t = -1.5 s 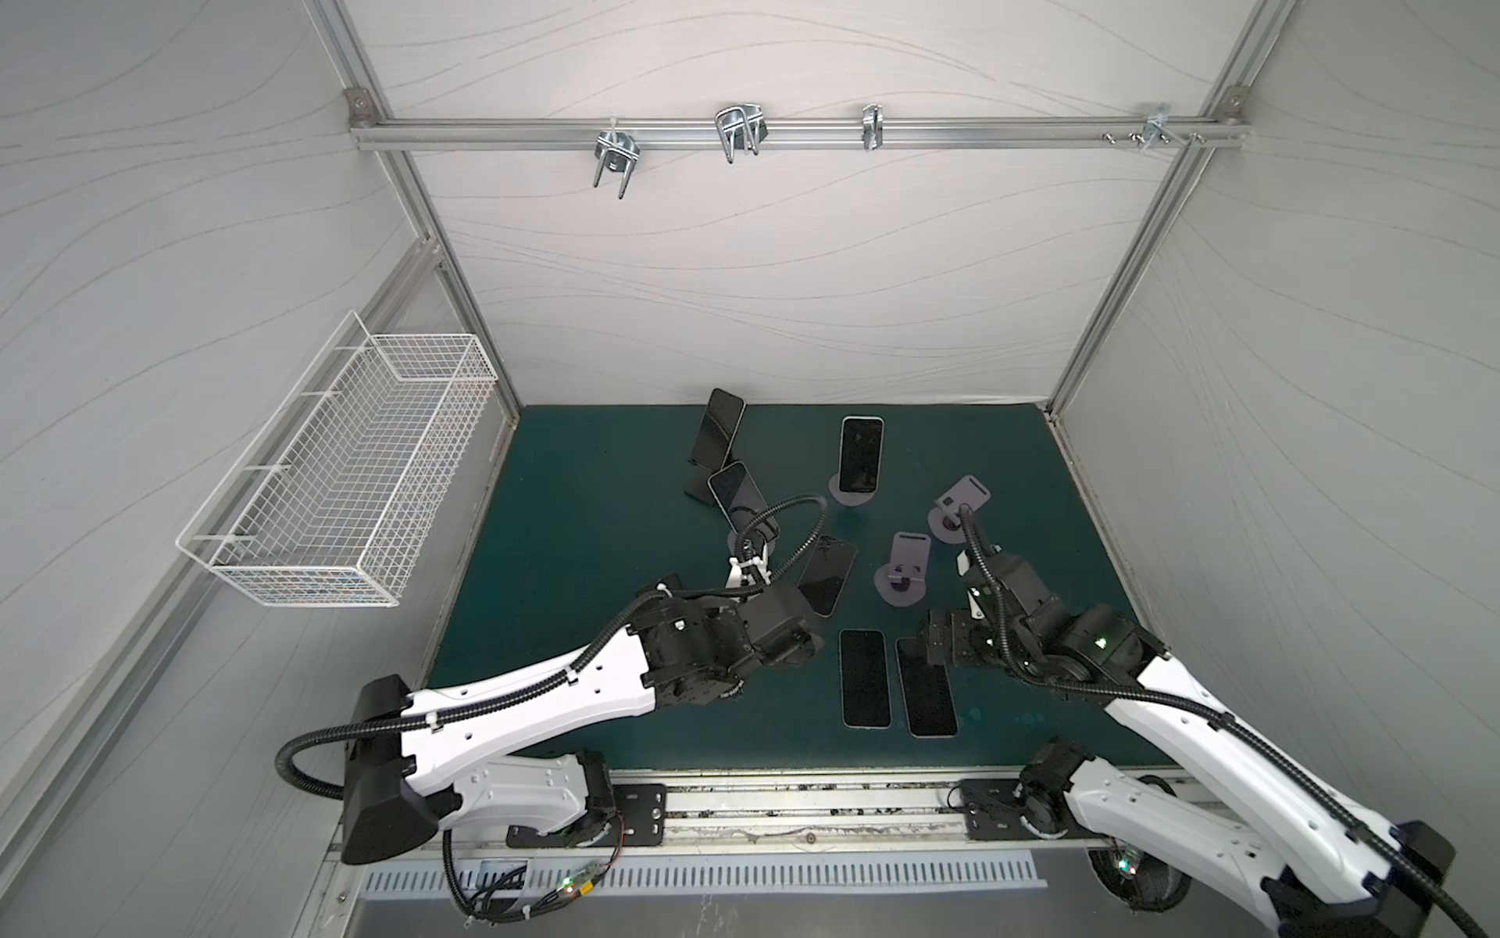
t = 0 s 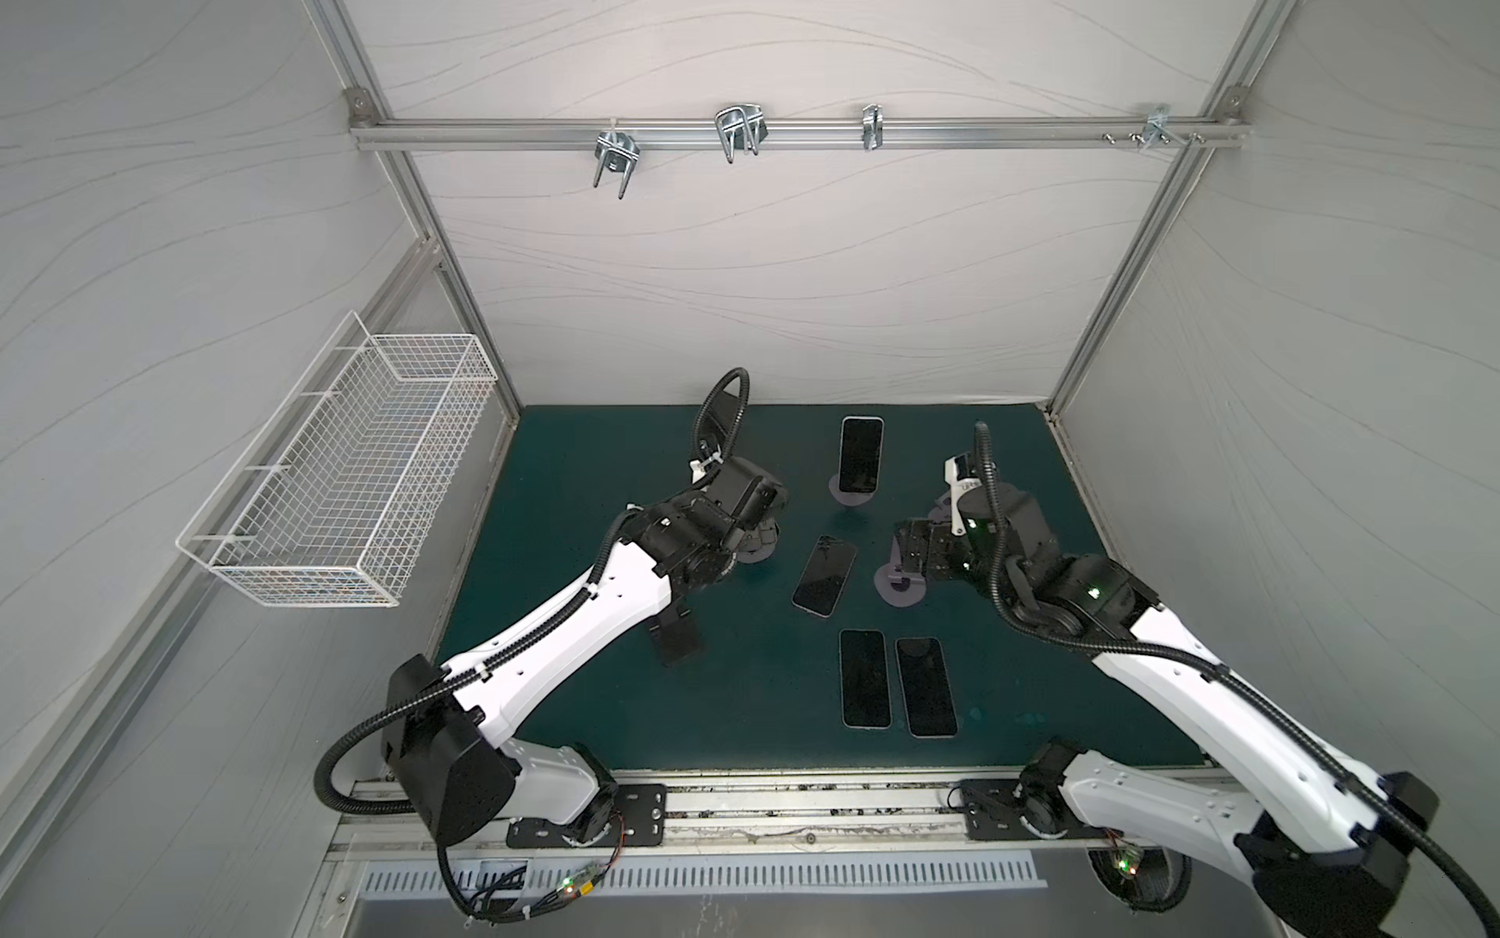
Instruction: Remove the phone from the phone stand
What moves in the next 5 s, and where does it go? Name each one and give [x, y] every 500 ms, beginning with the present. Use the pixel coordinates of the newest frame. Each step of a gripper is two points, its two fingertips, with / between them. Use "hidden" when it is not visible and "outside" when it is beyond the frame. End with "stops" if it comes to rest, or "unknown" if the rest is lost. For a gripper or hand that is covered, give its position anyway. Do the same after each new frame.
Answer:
left gripper: [736, 523]/[773, 516] [732, 525]/[771, 518] [729, 528]/[769, 521] [728, 525]/[769, 516] [727, 514]/[769, 504] [728, 503]/[772, 495] [729, 492]/[775, 487] [737, 492]/[783, 489] [748, 495]/[792, 497] [740, 492]/[784, 490] [734, 493]/[779, 488]
right gripper: [895, 535]/[898, 565] [873, 503]/[875, 532] [851, 471]/[853, 499] [849, 486]/[854, 511] [862, 488]/[870, 509] [866, 493]/[874, 512] [869, 499]/[878, 515] [869, 499]/[878, 516] [867, 499]/[877, 516] [859, 501]/[869, 518] [855, 499]/[864, 516]

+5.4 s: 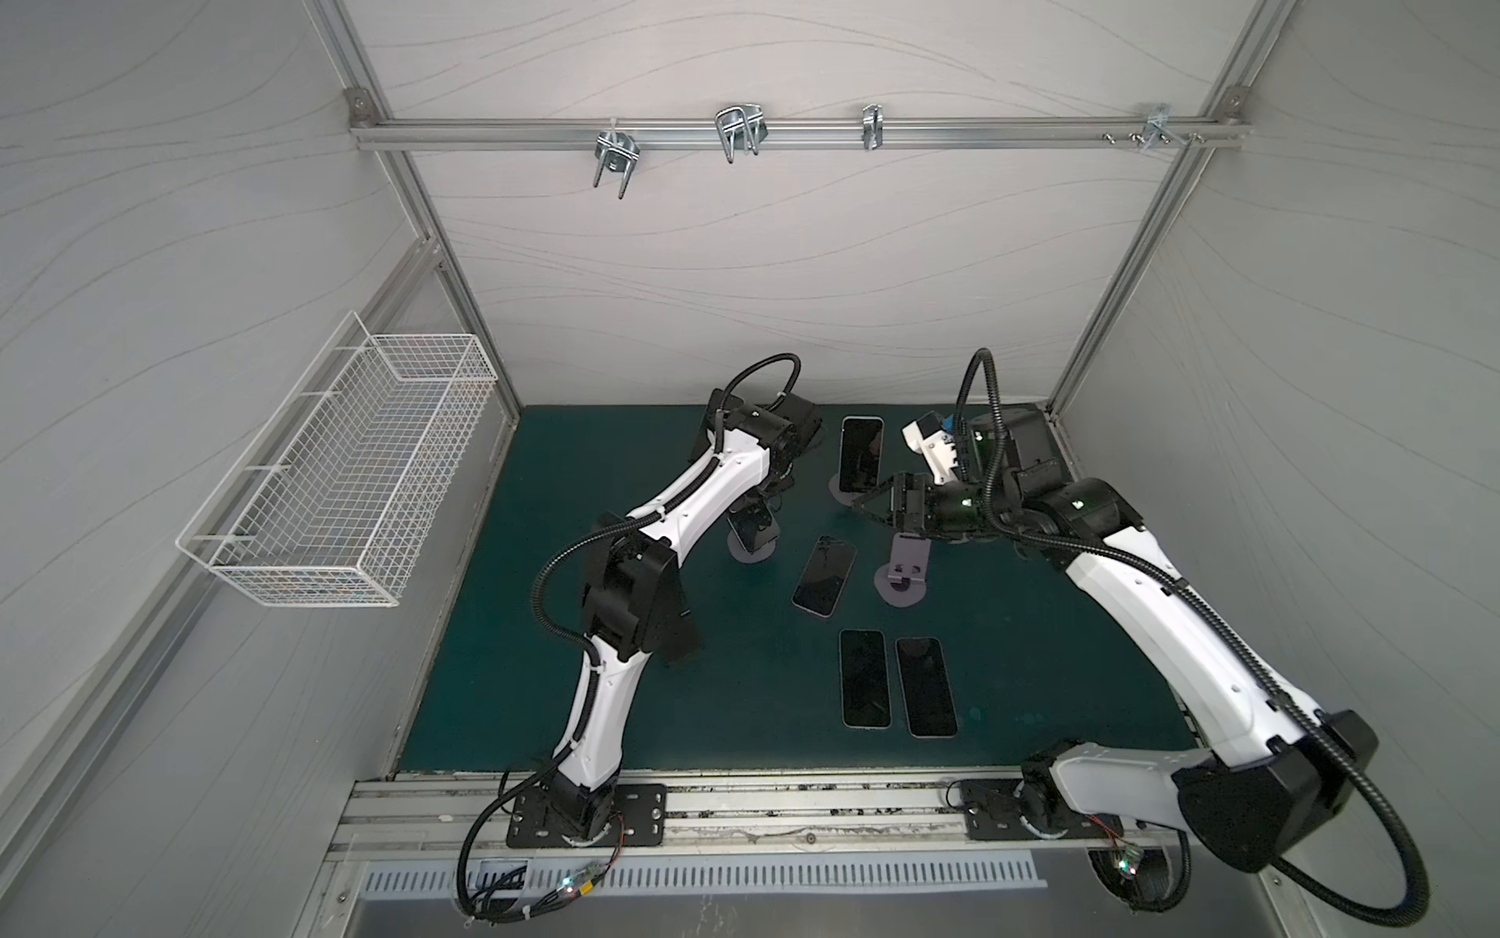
right gripper: [853, 499]/[862, 516] [853, 497]/[862, 514] [853, 497]/[862, 514] [853, 497]/[862, 514] [853, 497]/[862, 514] [853, 497]/[862, 514] [846, 499]/[855, 516] [839, 509]/[848, 527] [842, 522]/[852, 539] [851, 537]/[861, 553] [862, 551]/[871, 567]

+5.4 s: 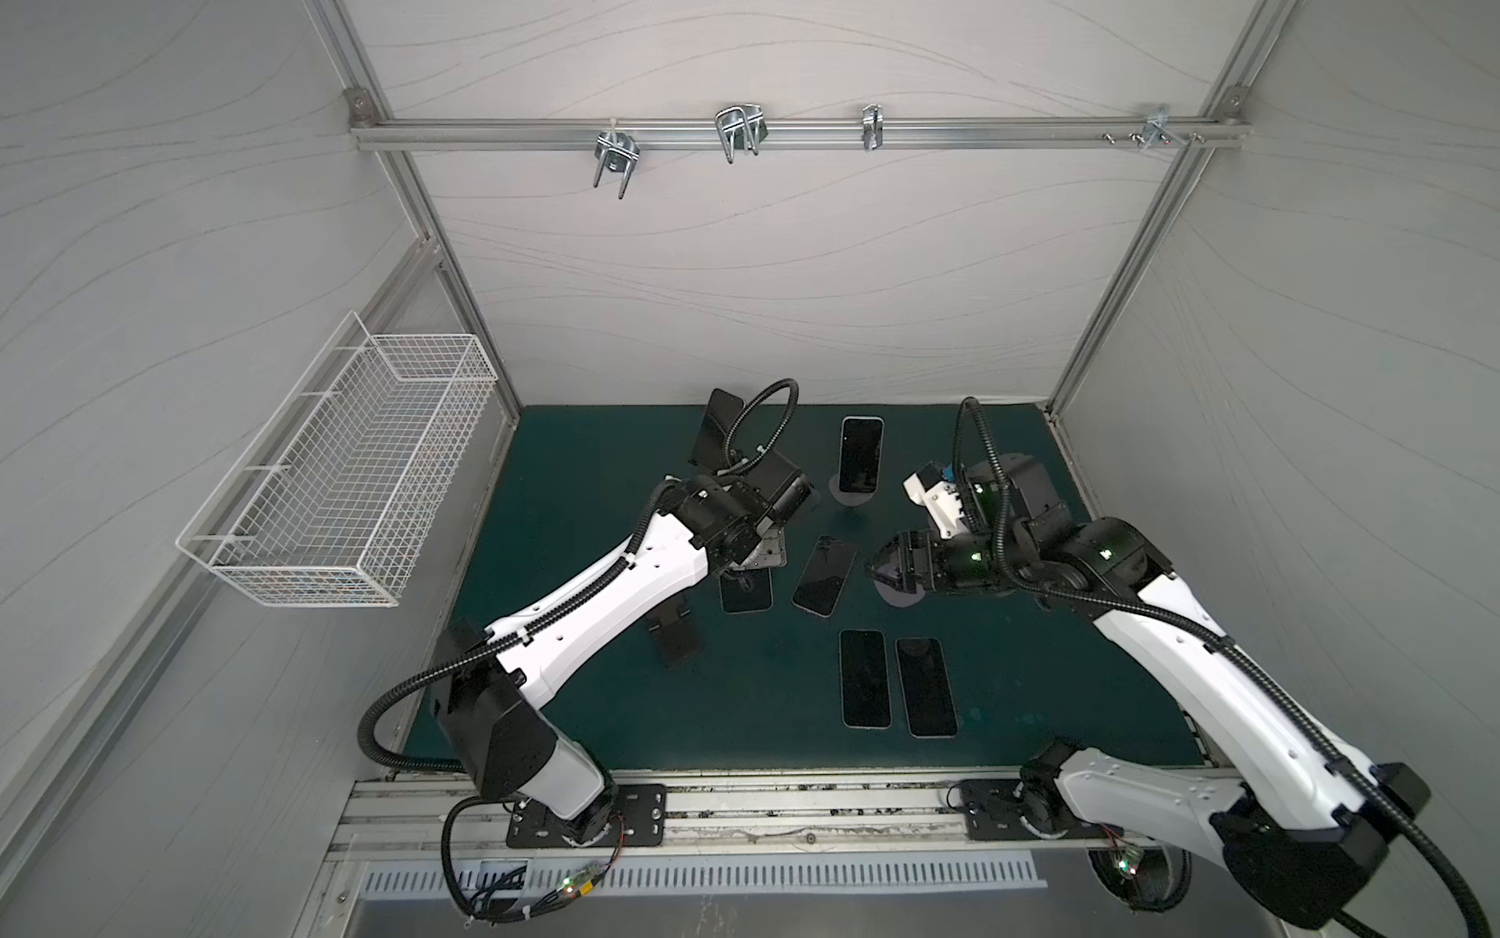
black smartphone: [745, 565] [739, 594] [737, 616] [740, 628] [742, 636] [743, 645] [743, 656] [741, 662] stops
left gripper: [722, 563]/[771, 560] [716, 592]/[765, 591] [714, 614]/[763, 614] [717, 624]/[764, 626] [719, 630]/[766, 634] [720, 637]/[769, 642] [719, 643]/[768, 648] [717, 648]/[766, 653] stops

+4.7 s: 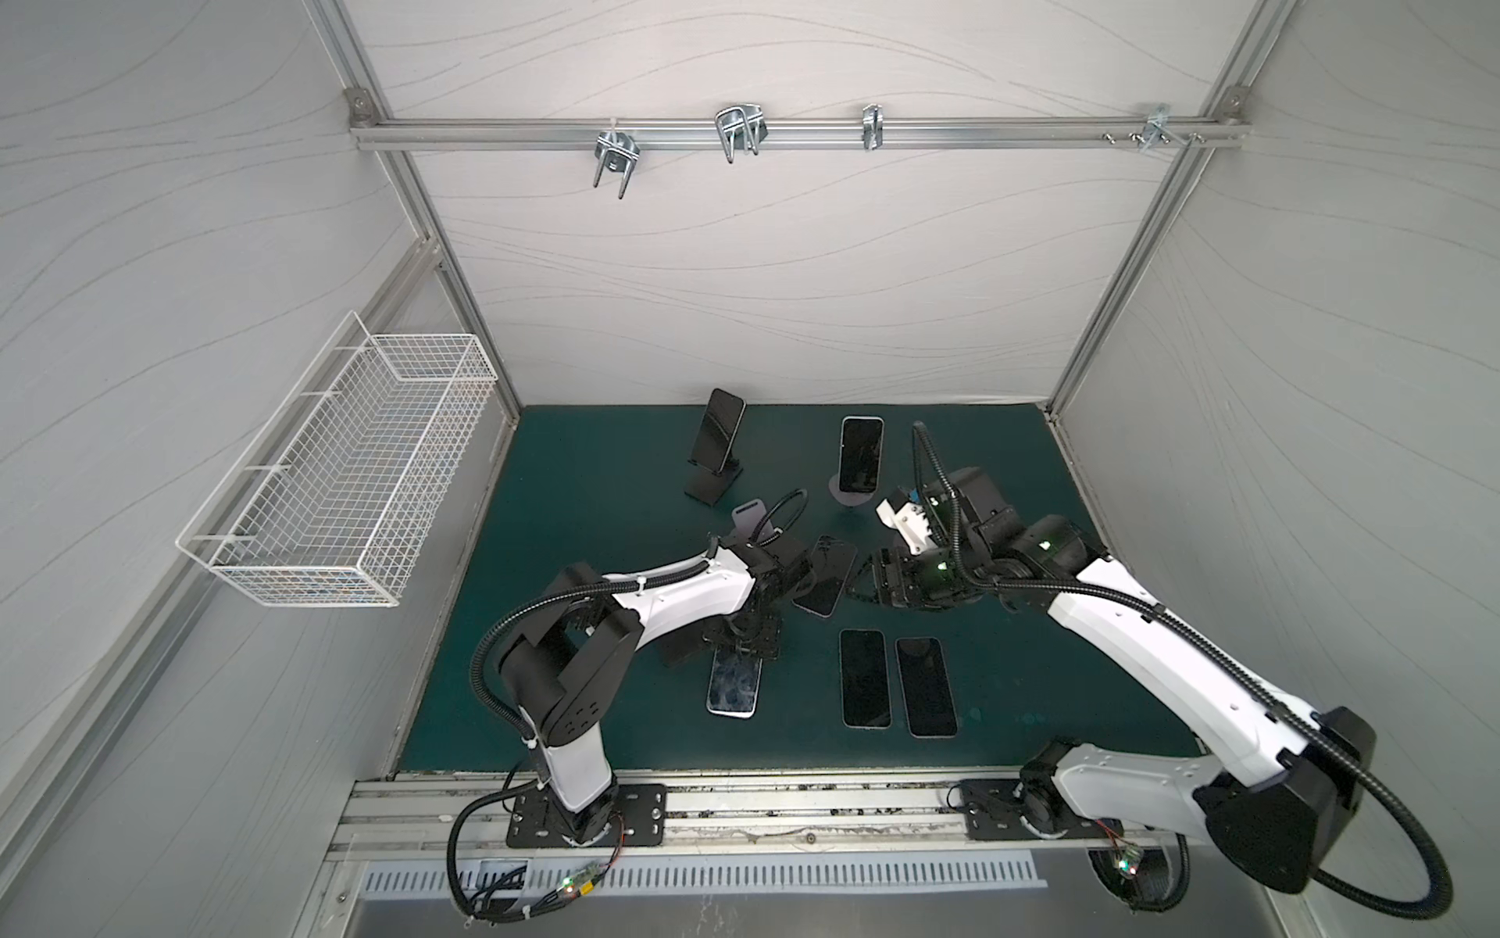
left gripper: [715, 657]/[764, 661] [715, 657]/[764, 661] [715, 657]/[764, 661] [717, 659]/[766, 663] [716, 658]/[771, 664] [716, 655]/[776, 662] [720, 646]/[779, 651] [718, 636]/[772, 639] [708, 625]/[751, 625] [702, 621]/[726, 627] [683, 613]/[689, 642]
right gripper: [846, 582]/[855, 596] [848, 582]/[858, 596] [851, 584]/[860, 598] [849, 584]/[858, 598] [845, 580]/[854, 596] [841, 576]/[850, 593] [837, 571]/[846, 589] [829, 559]/[838, 579] [814, 538]/[824, 562] [776, 527]/[787, 554] [747, 514]/[757, 542]

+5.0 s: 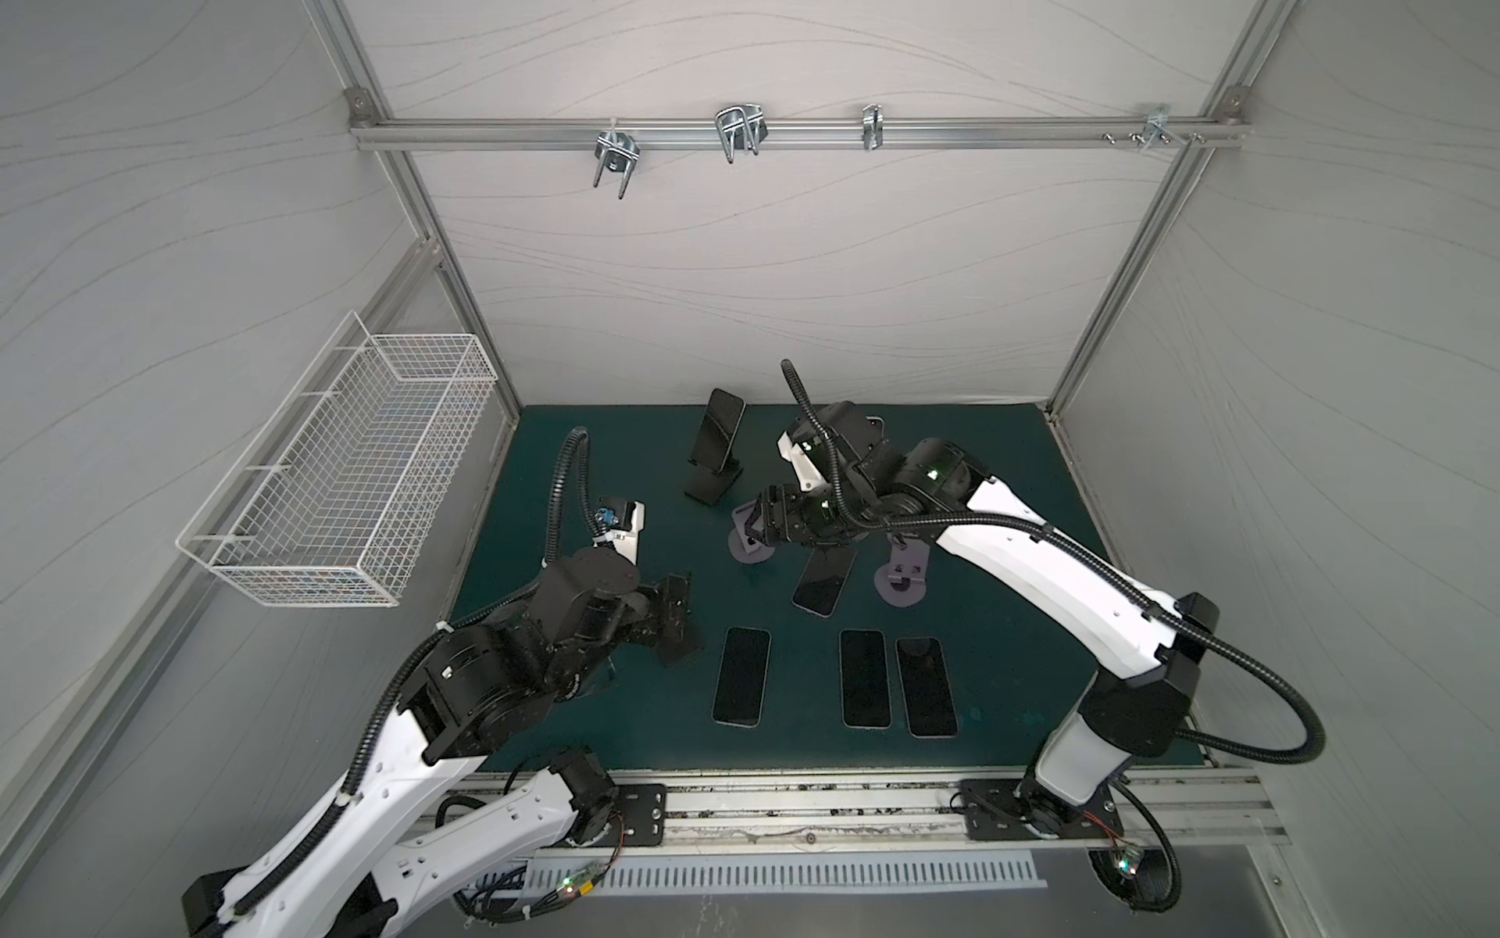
left gripper: [682, 612]/[687, 643] [676, 608]/[683, 640] [686, 598]/[690, 629] [709, 583]/[706, 616] [733, 578]/[724, 612] [752, 565]/[739, 602] [760, 563]/[745, 601] stops
right gripper: [745, 514]/[755, 542] [744, 493]/[753, 522] [771, 447]/[778, 473] [807, 424]/[813, 452] [821, 420]/[821, 448] [821, 422]/[823, 450] [825, 425]/[832, 449] [829, 429]/[842, 448] [827, 432]/[851, 445] [828, 434]/[858, 443] [830, 436]/[867, 441]

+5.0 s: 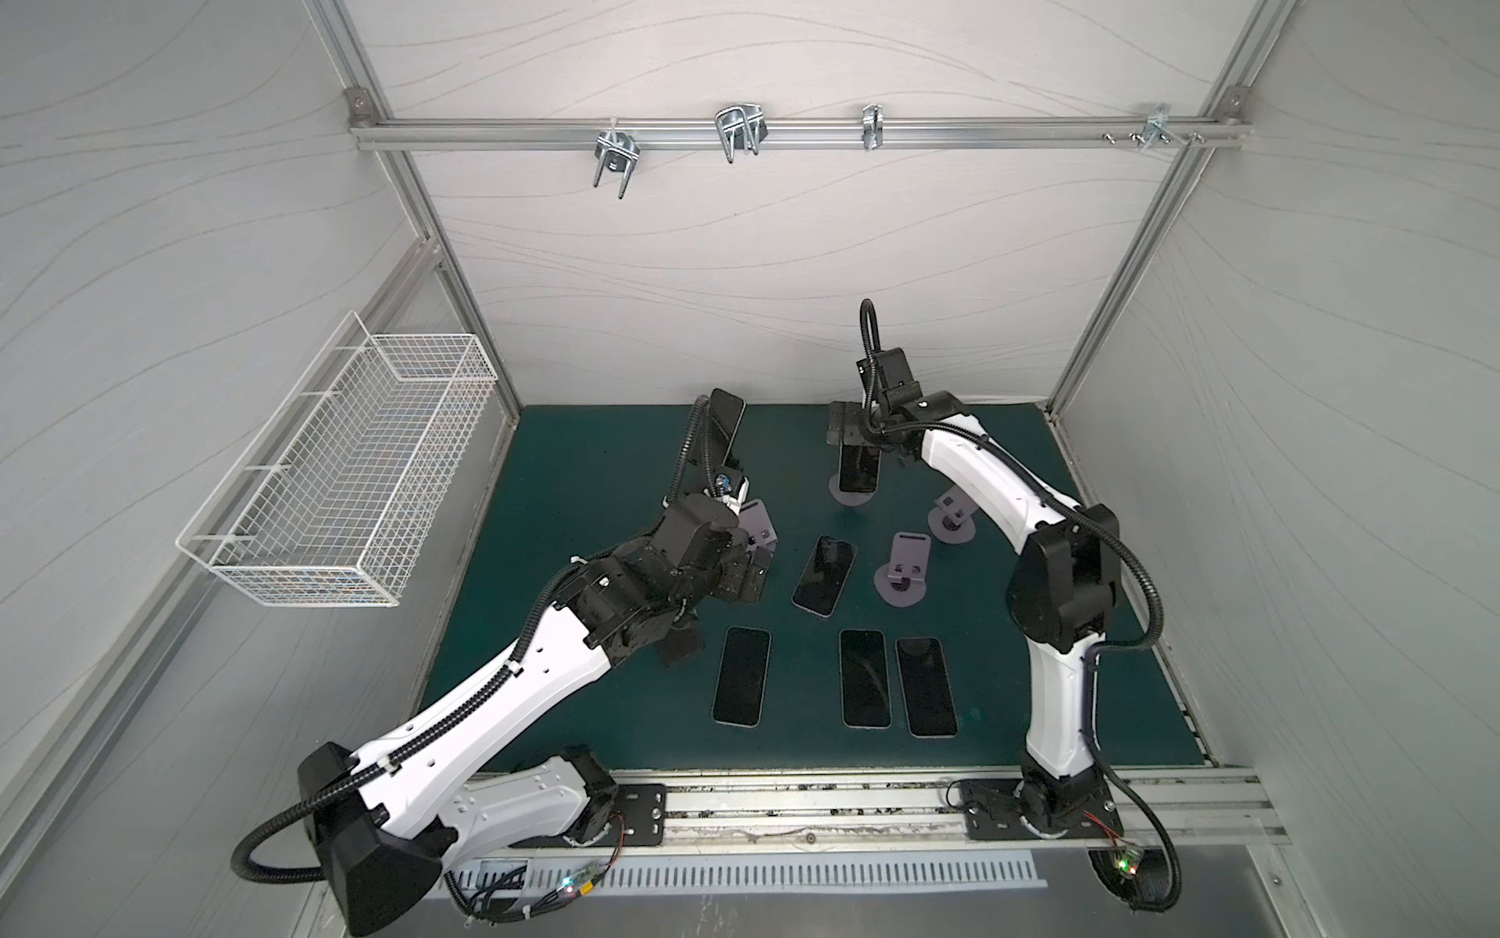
left gripper: [769, 563]/[752, 600] [771, 560]/[755, 600] [771, 560]/[755, 600] [771, 560]/[755, 600] [771, 560]/[755, 600] [771, 560]/[755, 600] [771, 560]/[754, 600] [765, 557]/[750, 597] [757, 548]/[745, 589] [742, 550]/[734, 593] [729, 560]/[722, 605]

